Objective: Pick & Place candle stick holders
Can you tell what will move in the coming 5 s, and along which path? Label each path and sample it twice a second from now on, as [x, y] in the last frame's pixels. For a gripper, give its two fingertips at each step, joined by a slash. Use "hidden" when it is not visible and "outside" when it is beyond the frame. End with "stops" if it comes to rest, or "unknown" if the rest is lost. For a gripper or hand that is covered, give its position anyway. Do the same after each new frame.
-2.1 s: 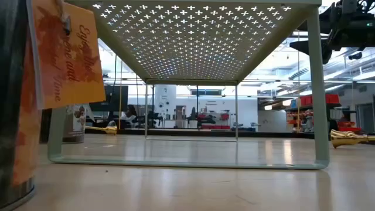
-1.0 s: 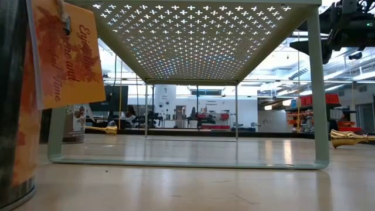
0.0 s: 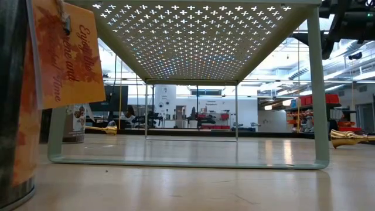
gold candlestick holder: [359, 138] [359, 138] [359, 138] [359, 138] [359, 138] [360, 138] [359, 138] [336, 95] [274, 47] hidden hidden
robot's right gripper: [294, 12]/[291, 35] [277, 49]/[276, 73] [323, 63]/[330, 80] outside outside outside outside [325, 98]/[325, 98] [242, 26]/[242, 26] [210, 11]/[210, 11] [210, 1]/[210, 1]

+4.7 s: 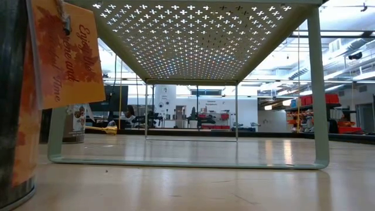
robot's left gripper: [104, 27]/[84, 10] [104, 26]/[82, 8] [104, 26]/[81, 6] [104, 27]/[83, 7] [104, 27]/[83, 7] [104, 28]/[83, 7] [104, 28]/[83, 7] [104, 28]/[83, 7] [105, 30]/[88, 11] [106, 36]/[99, 17] [87, 40]/[99, 32]
robot's right gripper: [208, 2]/[208, 2] outside [206, 2]/[206, 2] [215, 11]/[215, 11] [220, 18]/[220, 18] [218, 22]/[218, 22] [216, 25]/[217, 27] [215, 24]/[218, 28] [214, 21]/[220, 30] [215, 24]/[223, 33] [215, 25]/[223, 33]

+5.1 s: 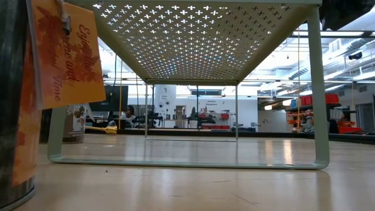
gold candlestick holder: [97, 129] [97, 129] [97, 129] [97, 129] [97, 129] [97, 129] [97, 129] [97, 129] [97, 129] [97, 129] [100, 116]
robot's left gripper: [85, 37]/[100, 32] [85, 47]/[100, 51] [88, 80]/[97, 85] [82, 99]/[88, 105] [81, 106]/[86, 111] [81, 105]/[86, 111] [84, 107]/[90, 111] [78, 118]/[83, 123] [79, 117]/[83, 122] [83, 119]/[84, 119] [85, 102]/[85, 102]
robot's right gripper: [215, 25]/[223, 33] [216, 20]/[223, 29] [218, 13]/[223, 23] [220, 14]/[227, 24] [222, 27]/[232, 32] [221, 31]/[231, 35] [226, 28]/[237, 31] [235, 21]/[246, 25] [244, 10]/[254, 15] stops

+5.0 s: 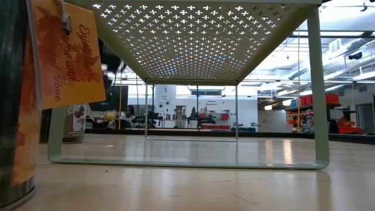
robot's left gripper: [85, 102]/[85, 102] [111, 15]/[111, 14] outside outside outside outside outside outside outside stops
robot's right gripper: [246, 9]/[256, 15] [245, 5]/[254, 14] outside/[237, 3] outside outside outside outside outside [214, 5]/[215, 5] [220, 7]/[220, 8] [220, 11]/[220, 12]

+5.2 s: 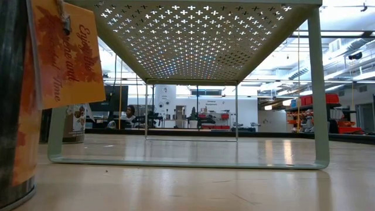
robot's left gripper: outside outside outside outside [149, 1]/outside [64, 12]/[61, 8] outside outside outside outside outside
robot's right gripper: [219, 8]/[220, 11] [220, 4]/[223, 10] outside/[226, 12] outside/[239, 11] [270, 3]/[271, 20] [277, 2]/[276, 21] stops

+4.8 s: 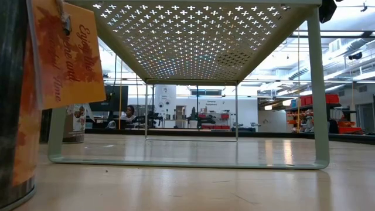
robot's right gripper: [275, 1]/[276, 20] [275, 1]/[276, 21] [275, 1]/[276, 21] [277, 1]/[276, 21] outside/[276, 17] outside outside outside outside outside outside

